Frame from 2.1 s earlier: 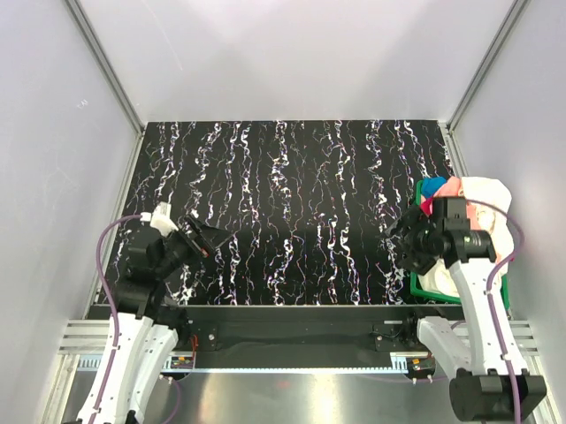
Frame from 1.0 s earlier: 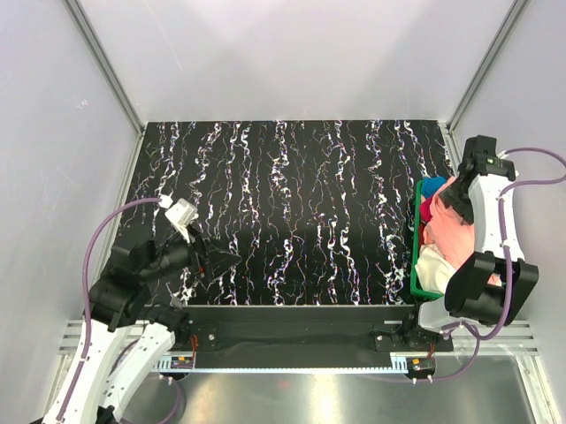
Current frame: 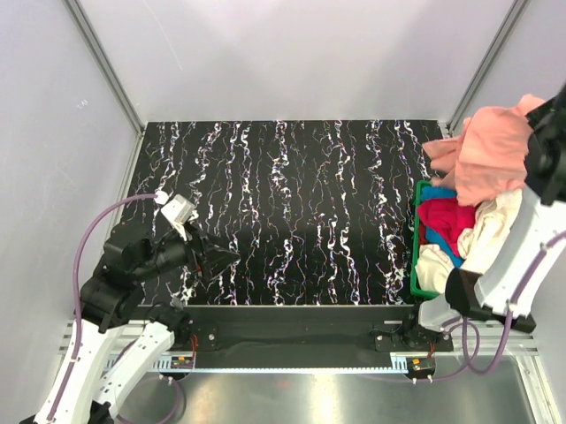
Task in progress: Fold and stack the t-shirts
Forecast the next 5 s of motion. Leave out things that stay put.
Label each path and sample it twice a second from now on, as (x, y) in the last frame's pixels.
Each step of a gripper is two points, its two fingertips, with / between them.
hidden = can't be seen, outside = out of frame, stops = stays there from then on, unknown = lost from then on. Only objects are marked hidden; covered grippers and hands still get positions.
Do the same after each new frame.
salmon pink t-shirt: (489, 152) (497, 144) (314, 221) (265, 213) (265, 215) (265, 214) (266, 213) (271, 208) (285, 195) (305, 171) (381, 222)
robot's left gripper: (222, 239)/(240, 253) (222, 222)/(240, 232) (207, 223)/(234, 221) (261, 223)/(285, 222) (279, 229)/(300, 232) (284, 241)/(305, 244) (288, 239)/(292, 240) (284, 231)/(284, 231) (255, 206)/(278, 211) (199, 183)/(228, 185) (187, 169)/(220, 175)
robot's right gripper: (557, 110)/(557, 110) (520, 42)/(520, 42) (287, 232)/(307, 238) (324, 213)/(342, 222) (312, 197)/(328, 207) (310, 195)/(322, 203) (305, 198)/(314, 204) (311, 202)/(311, 202) (311, 179)/(311, 179) (361, 90)/(361, 90) (431, 77)/(431, 77)

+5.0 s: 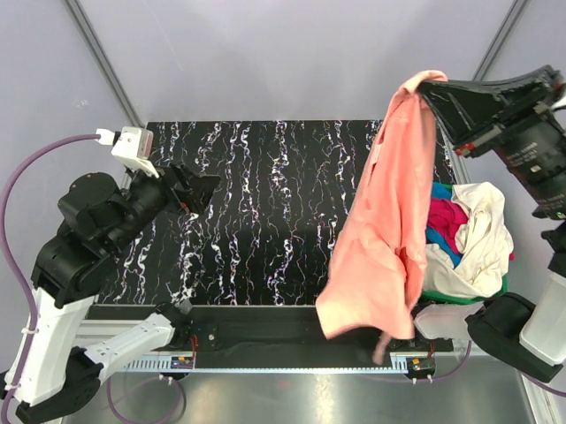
salmon pink t-shirt: (384, 224) (338, 195) (308, 238) (318, 243) (317, 243) (317, 243) (291, 238) (263, 212) (263, 204) (256, 225) (283, 235)
robot's left gripper: (187, 169)/(220, 175) (174, 177)/(209, 182) (187, 202)/(220, 202) (222, 231)/(241, 228) (221, 233)/(240, 226) (233, 230)/(234, 230) (213, 213)/(213, 213) (174, 146)/(174, 146) (132, 150)/(132, 150) (140, 110)/(140, 110) (224, 151)/(236, 151)
robot's right gripper: (424, 77)/(424, 77) (281, 67)/(281, 67) (264, 225)/(279, 228) (320, 253)/(340, 258) (335, 272)/(355, 280) (335, 287)/(348, 290) (343, 263)/(343, 263) (356, 188)/(356, 188) (407, 184)/(407, 184) (384, 159)/(384, 159) (375, 167)/(379, 169)

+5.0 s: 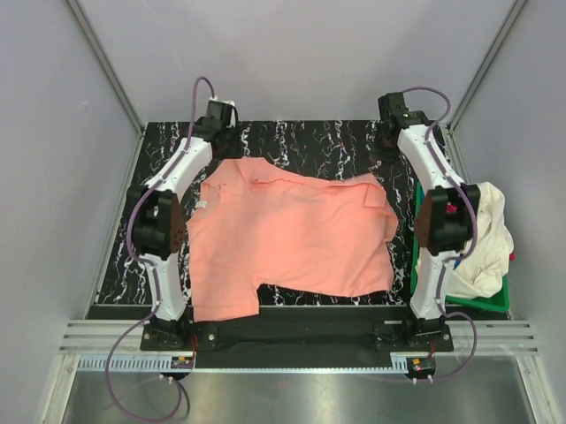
salmon pink t-shirt: (285, 236) (285, 235) (286, 230) (285, 217) (282, 207) (282, 207) (282, 207) (282, 207) (282, 206) (282, 205) (282, 191)
robot's left gripper: (222, 154)/(237, 154) (200, 198)/(218, 193) (218, 243)/(234, 233) (214, 223)/(228, 211) (204, 240)/(218, 230) (184, 283)/(197, 271) (192, 290)/(199, 283) (193, 277)/(193, 277) (182, 252)/(182, 252) (181, 248)/(181, 248) (179, 217)/(179, 217)
robot's right gripper: (374, 164)/(381, 165) (368, 202)/(386, 206) (348, 242)/(366, 246) (332, 208)/(348, 210) (348, 221)/(367, 223) (360, 242)/(371, 246) (364, 244)/(374, 248) (366, 246)/(380, 254) (377, 251)/(386, 258) (376, 253)/(386, 263) (378, 244)/(378, 244)

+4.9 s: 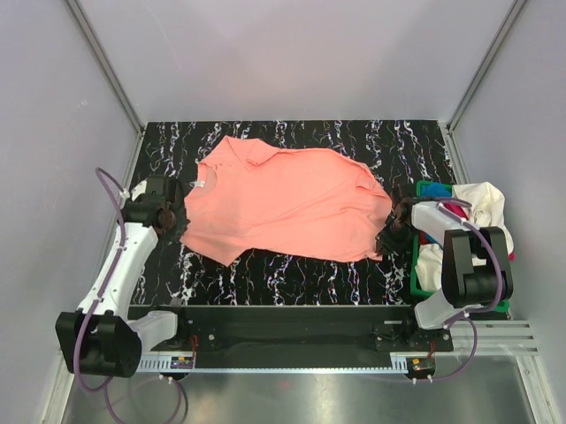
salmon pink t-shirt: (282, 203) (283, 158) (243, 112) (240, 106) (248, 113) (244, 109) (247, 180) (252, 219) (257, 221) (260, 222) (262, 220)
robot's left gripper: (180, 234)/(180, 234) (179, 99)/(179, 99) outside outside outside (74, 1)/(74, 1) (152, 216)/(153, 216) (156, 263)/(157, 260) (152, 268)/(164, 248) (186, 233)/(203, 221) (196, 224)/(211, 215)
robot's right gripper: (378, 254)/(378, 254) (383, 132)/(383, 132) (411, 61)/(411, 61) (401, 18)/(401, 18) (392, 16)/(392, 16) (379, 56)/(379, 56) (339, 216)/(339, 216) (348, 256)/(348, 256) (361, 269)/(361, 269) (363, 241)/(381, 250) (339, 198)/(355, 202)

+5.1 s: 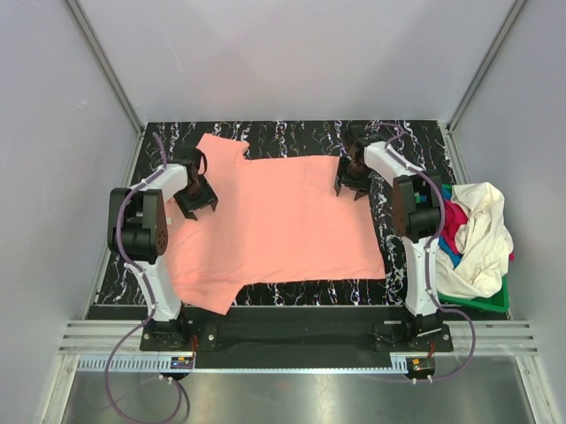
salmon pink t-shirt: (262, 220) (263, 207) stops
robot's left gripper: (197, 219)/(213, 210) (203, 195)/(219, 187) (172, 226)/(187, 213) (162, 261)/(169, 252) (169, 270)/(175, 261) (169, 267)/(170, 265) (168, 264)/(168, 264) (175, 258)/(175, 258) (169, 253)/(169, 253) stops
robot's right gripper: (340, 195)/(356, 199) (345, 187)/(362, 190) (354, 203)/(375, 209) (334, 235)/(350, 239) (332, 232)/(347, 236) (334, 237)/(349, 240) (355, 249)/(368, 257) (375, 259)/(383, 266) (378, 258)/(381, 261) (376, 260)/(385, 268) (376, 264)/(384, 272)

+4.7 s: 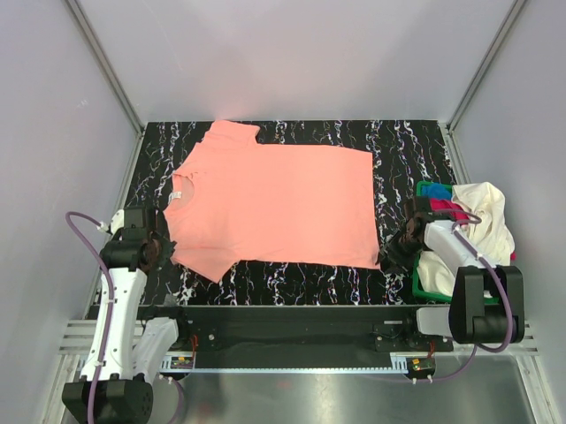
salmon pink t-shirt: (264, 203) (264, 203) (264, 203) (265, 204) (266, 204) (267, 200) (269, 194) (269, 191) (269, 190) stops
robot's left gripper: (169, 253)/(169, 253) (169, 254)/(169, 254) (169, 254)/(169, 254) (162, 251)/(162, 251) (175, 241)/(175, 241) (184, 210)/(184, 210) (187, 196)/(187, 196) (188, 187)/(188, 187) (190, 184)/(190, 184) (186, 178)/(186, 178) (187, 178)/(187, 178)
robot's right gripper: (377, 264)/(385, 272) (376, 261)/(383, 268) (374, 261)/(380, 266) (378, 268)/(378, 268) (379, 260)/(379, 260) (378, 241)/(378, 241) (379, 229)/(379, 229) (378, 222)/(378, 222) (378, 220)/(378, 220) (380, 217)/(380, 217) (378, 210)/(378, 210)

